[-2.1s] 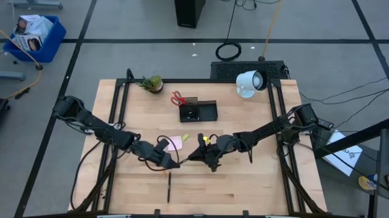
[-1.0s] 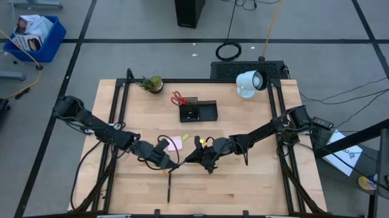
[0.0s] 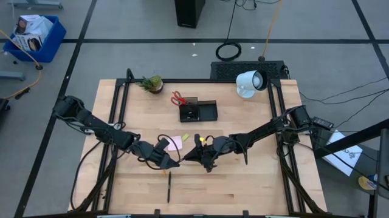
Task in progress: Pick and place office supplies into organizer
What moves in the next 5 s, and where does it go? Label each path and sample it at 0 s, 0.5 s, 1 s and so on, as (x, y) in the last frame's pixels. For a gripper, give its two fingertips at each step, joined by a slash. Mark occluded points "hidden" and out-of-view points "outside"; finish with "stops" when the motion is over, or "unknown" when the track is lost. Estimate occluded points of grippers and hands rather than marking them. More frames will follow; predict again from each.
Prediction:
purple pen: (176, 164) (182, 161) (185, 157) (187, 153) (187, 150) (187, 147) (187, 146) (186, 145) (187, 142) (190, 135) (191, 124)
robot's left gripper: (179, 165)/(180, 166) (178, 168)/(178, 169) (179, 165)/(179, 166) (183, 159)/(182, 160) (184, 154)/(184, 155) (184, 152)/(184, 153) (184, 151)/(185, 152) (184, 150)/(185, 152) (183, 146)/(184, 148) (183, 143)/(184, 146) (181, 136)/(185, 144)
robot's right gripper: (185, 159)/(184, 157) (190, 163)/(188, 156) (205, 172)/(200, 162) (211, 149)/(208, 141) (198, 144)/(196, 136) (191, 143)/(189, 136) (191, 142)/(190, 139) (190, 141)/(190, 139) (190, 139)/(190, 138) (202, 130)/(202, 129) (207, 123)/(208, 122)

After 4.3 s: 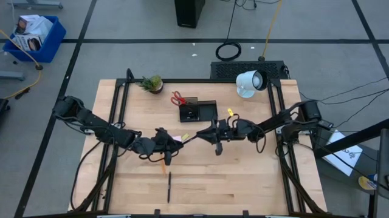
purple pen: (190, 139) (191, 129) (191, 118) (191, 107) (189, 103) (187, 100) (186, 99) (182, 99) stops
robot's left gripper: (183, 143)/(184, 146) (183, 140)/(185, 144) (181, 137)/(185, 149) (169, 144)/(164, 156) (157, 134)/(153, 145) stops
robot's right gripper: (197, 133)/(197, 132) (207, 125)/(207, 124) (207, 117)/(207, 115) (203, 107)/(204, 106) (197, 96)/(198, 95) (190, 98)/(191, 97) (187, 101)/(190, 94) (183, 114)/(186, 105) (204, 102)/(210, 97) (207, 99)/(207, 99) (203, 101)/(203, 101)

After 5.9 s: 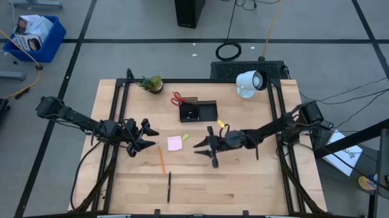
robot's left gripper: (159, 134)/(155, 143) (160, 132)/(156, 141) (160, 132)/(157, 140) (162, 128)/(163, 134) (171, 129)/(174, 136) (180, 133)/(184, 139) (182, 130)/(188, 135) (185, 131)/(191, 137) (183, 133)/(190, 139) (185, 135)/(188, 138) (190, 137)/(191, 138)
robot's right gripper: (193, 150)/(193, 145) (196, 162)/(194, 150) (197, 156)/(195, 146) (200, 156)/(198, 147) (215, 159)/(211, 150) (235, 153)/(231, 143) (248, 153)/(242, 142) stops

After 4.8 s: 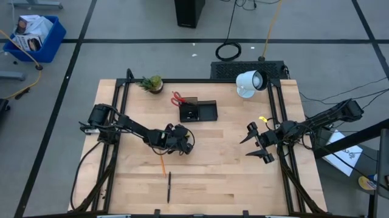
green eraser: (186, 137) (188, 137) (190, 123) hidden hidden hidden hidden hidden hidden hidden (190, 115)
robot's left gripper: (189, 136)/(190, 137) (192, 136)/(194, 138) (192, 123)/(193, 125) (188, 111)/(189, 113) (189, 111)/(191, 113) (193, 116)/(193, 119) (191, 113)/(192, 115) (191, 111)/(191, 113) (190, 108)/(191, 114) (191, 119)/(193, 125) (193, 144)/(194, 151)
robot's right gripper: (246, 154)/(241, 143) (246, 154)/(240, 143) (244, 152)/(240, 142) (244, 152)/(239, 142) (244, 152)/(240, 142) (244, 152)/(239, 142) (244, 152)/(240, 141) (244, 152)/(240, 141) (244, 152)/(240, 141) (244, 152)/(239, 142) (256, 154)/(248, 144)

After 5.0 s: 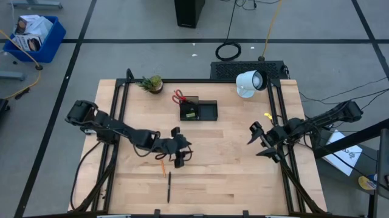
robot's left gripper: (193, 144)/(194, 151) (185, 152)/(186, 159) (177, 153)/(178, 160) (166, 142)/(167, 149) (168, 144)/(167, 150) (171, 144)/(170, 151) (173, 148)/(173, 148) (181, 150)/(181, 150) (178, 151)/(179, 156) (177, 148)/(177, 156) (175, 144)/(175, 147)
robot's right gripper: (256, 154)/(248, 144) (270, 154)/(261, 144) (263, 150)/(255, 140) (259, 152)/(251, 143) (258, 152)/(250, 143) (256, 152)/(249, 142) (256, 152)/(249, 142) (255, 150)/(247, 141) (252, 151)/(245, 142) stops

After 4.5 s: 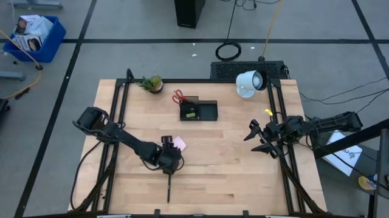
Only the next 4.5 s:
robot's left gripper: (177, 148)/(177, 156) (175, 144)/(175, 147) (178, 149)/(179, 149) (181, 152)/(181, 152) (181, 152)/(181, 152) (182, 153)/(182, 153) (182, 153)/(182, 153) (182, 154)/(182, 154) (182, 155)/(182, 155) (186, 156)/(186, 156)
robot's right gripper: (251, 150)/(244, 141) (251, 150)/(244, 141) (248, 149)/(242, 139) (246, 148)/(241, 139) (237, 142)/(235, 135) (219, 150)/(219, 141) (202, 160)/(202, 150) (190, 158)/(189, 150) (186, 154)/(185, 146) (187, 151)/(187, 150)

